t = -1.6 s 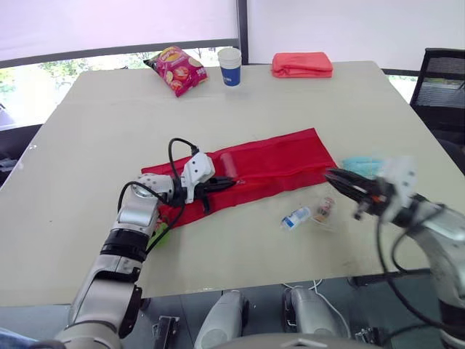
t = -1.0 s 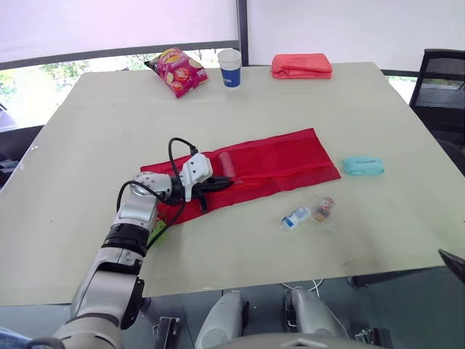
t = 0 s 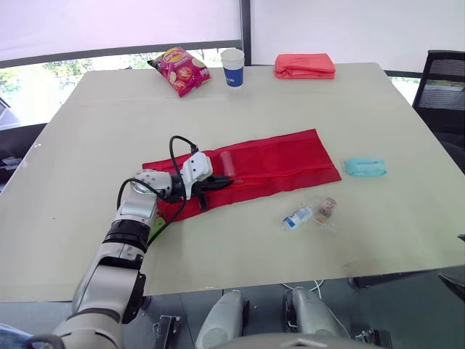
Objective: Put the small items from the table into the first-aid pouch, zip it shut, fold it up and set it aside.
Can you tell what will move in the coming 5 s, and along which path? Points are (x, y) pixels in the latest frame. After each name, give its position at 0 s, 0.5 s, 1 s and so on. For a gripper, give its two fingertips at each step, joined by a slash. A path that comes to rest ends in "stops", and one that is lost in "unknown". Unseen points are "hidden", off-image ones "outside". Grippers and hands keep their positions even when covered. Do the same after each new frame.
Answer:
white and blue wrapped roll: (296, 218) (297, 218) (298, 218) (299, 218) (288, 217) (275, 199) (269, 196) (265, 191) (262, 185) (262, 168) (260, 169)
left gripper: (233, 180)/(233, 182) (235, 179)/(235, 182) (237, 178)/(237, 181) (239, 178)/(239, 181) (240, 179)/(240, 182) (241, 179)/(241, 182) (243, 180)/(243, 184) (244, 182)/(244, 185) stops
right gripper: (458, 236)/(438, 274) (399, 221)/(392, 258) (340, 205)/(345, 243) (303, 200)/(313, 234) (294, 208)/(297, 221) (285, 198)/(283, 205) (278, 197)/(276, 202) (272, 191)/(270, 196) (267, 185)/(264, 190) (267, 170)/(264, 174) (268, 174)/(265, 178)

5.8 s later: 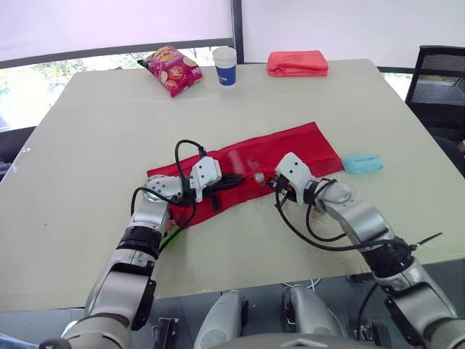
red first-aid pouch: (243, 175) (243, 176) (242, 176) (242, 174) (242, 172) (243, 170) (246, 169) (250, 169) stops
white and blue wrapped roll: (256, 170) (249, 167) (244, 164) (243, 162) (243, 161) (243, 159) (248, 159) (253, 159) stops
clear packet with brown item: (320, 210) hidden hidden hidden hidden (323, 210) (324, 210) (325, 209) (321, 208) (316, 207) (305, 203)
right gripper: (270, 180)/(267, 182) (257, 173)/(255, 176) (251, 170)/(249, 173) (295, 184)/(287, 192) (369, 208)/(352, 222) (443, 232)/(417, 253) (420, 221)/(404, 250) (372, 202)/(371, 239) (339, 197)/(348, 230) (316, 197)/(329, 221) (313, 197)/(314, 209)

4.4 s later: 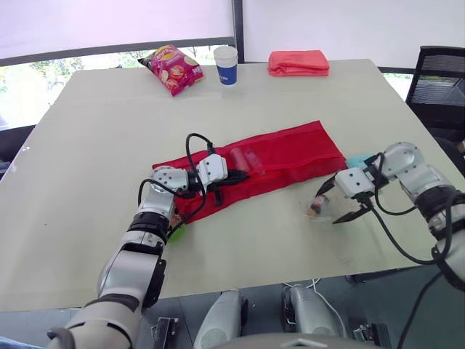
red first-aid pouch: (248, 170) (251, 169) (254, 169) (254, 172) (253, 173) (250, 174) (248, 173) (246, 172) (245, 172) (242, 173) (238, 175)
white and blue wrapped roll: (253, 160) (256, 159) (258, 159) (258, 161) (256, 162) (252, 162) (249, 161) (245, 160) (242, 159) (240, 161) (237, 166)
clear packet with brown item: (318, 207) (308, 209) (292, 182) (277, 172) (273, 164) (272, 165) (268, 164) (263, 162) (256, 158) (252, 155) (248, 161)
left gripper: (248, 173)/(248, 177) (251, 174)/(251, 177) (253, 173)/(253, 176) (257, 174)/(259, 178) (259, 176)/(262, 180) (256, 175)/(259, 179) (251, 175)/(253, 179) (245, 174)/(247, 178) (240, 174)/(243, 178) (240, 176)/(243, 180) (232, 181)/(235, 185)
right gripper: (315, 196)/(332, 223) (317, 199)/(318, 214) (299, 186)/(296, 191) (283, 171)/(280, 175) (275, 164)/(273, 169) (283, 168)/(275, 177) (278, 169)/(272, 176) (273, 170)/(269, 175) (262, 168)/(259, 171) (268, 167)/(264, 170) (333, 168)/(315, 190)

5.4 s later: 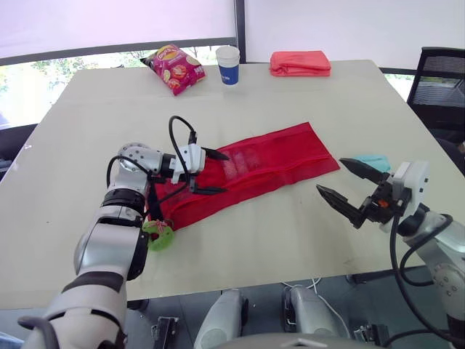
red first-aid pouch: (240, 175) (242, 174) (241, 175) (232, 186) (227, 188) stops
white and blue wrapped roll: (241, 164) hidden hidden hidden (226, 178) hidden hidden hidden hidden hidden hidden
clear packet with brown item: (252, 159) hidden hidden (243, 177) (240, 177) hidden hidden hidden hidden hidden hidden
left gripper: (230, 159)/(227, 190) (259, 159)/(264, 188) (266, 170)/(269, 179) (255, 189)/(255, 193) (255, 175)/(250, 198) (276, 178)/(272, 212) (284, 177)/(284, 209) (280, 184)/(282, 197) (279, 183)/(280, 189) (278, 179)/(279, 182) (281, 179)/(281, 181)
right gripper: (339, 160)/(316, 185) (365, 169)/(340, 198) (401, 181)/(373, 209) (430, 190)/(400, 218) (439, 193)/(409, 221) (459, 190)/(425, 217) (464, 187)/(442, 214) (464, 186)/(444, 212) (460, 185)/(433, 209) (454, 185)/(420, 206) (415, 165)/(391, 187)

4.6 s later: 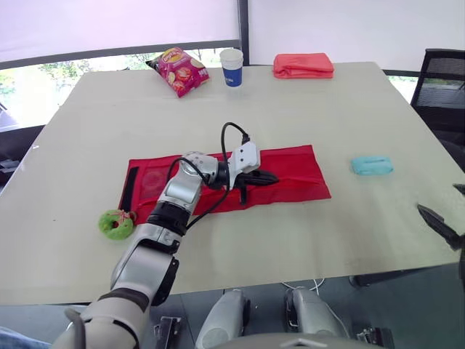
red first-aid pouch: (224, 184) (226, 185) (224, 186) (225, 186) (230, 185) (232, 184) (234, 185) stops
light blue packet: (373, 166) (372, 165) (369, 164) (361, 175) (343, 190) (313, 190) (304, 184) (301, 177) (302, 177) (301, 173) (302, 169)
left gripper: (278, 178)/(278, 181) (282, 179)/(282, 182) (281, 177)/(281, 180) (282, 177)/(282, 180) (289, 178)/(289, 181) (297, 182)/(297, 185) (301, 186)/(301, 189) (299, 186)/(299, 189) stops
right gripper: (453, 185)/(417, 205) (406, 160)/(384, 183) (381, 156)/(371, 170) (370, 171)/(364, 180) (351, 187)/(346, 195) (321, 190)/(316, 196) (310, 188)/(307, 193) (314, 186)/(304, 193) (321, 188)/(308, 196) (311, 188)/(307, 192) (327, 180)/(320, 187)

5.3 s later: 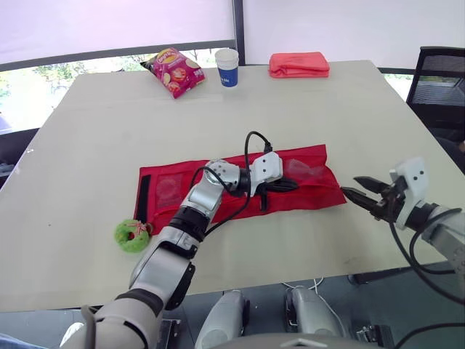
red first-aid pouch: (236, 188) (236, 189) (238, 189) (305, 191) (346, 193) (345, 194) (346, 195) (349, 196) (348, 194) stops
white and blue wrapped roll: hidden hidden (239, 180) (304, 183) (343, 185) (343, 185) (344, 185) (347, 186) (349, 187) hidden (341, 180)
clear packet with brown item: hidden hidden (253, 177) (317, 181) (356, 183) (356, 183) (357, 184) (360, 185) (362, 185) hidden (355, 180)
light blue packet: (304, 170) (304, 171) (305, 171) (370, 175) (410, 178) (409, 179) (410, 179) (413, 181) (411, 181) stops
left gripper: (298, 184)/(298, 187) (268, 164)/(272, 190) (232, 153)/(238, 192) (235, 154)/(241, 193) (232, 158)/(240, 195) (231, 166)/(244, 190) (236, 171)/(252, 184) (243, 183)/(258, 181) (242, 191)/(254, 175) (244, 175)/(251, 169) (245, 175)/(251, 169)
right gripper: (353, 178)/(340, 188) (336, 181)/(329, 186) (328, 185)/(325, 187) (396, 188)/(393, 190) (443, 190)/(428, 199) (417, 186)/(397, 210) (394, 184)/(376, 217) (392, 181)/(373, 216) (363, 176)/(343, 213) (292, 184)/(277, 223) (245, 196)/(237, 238)

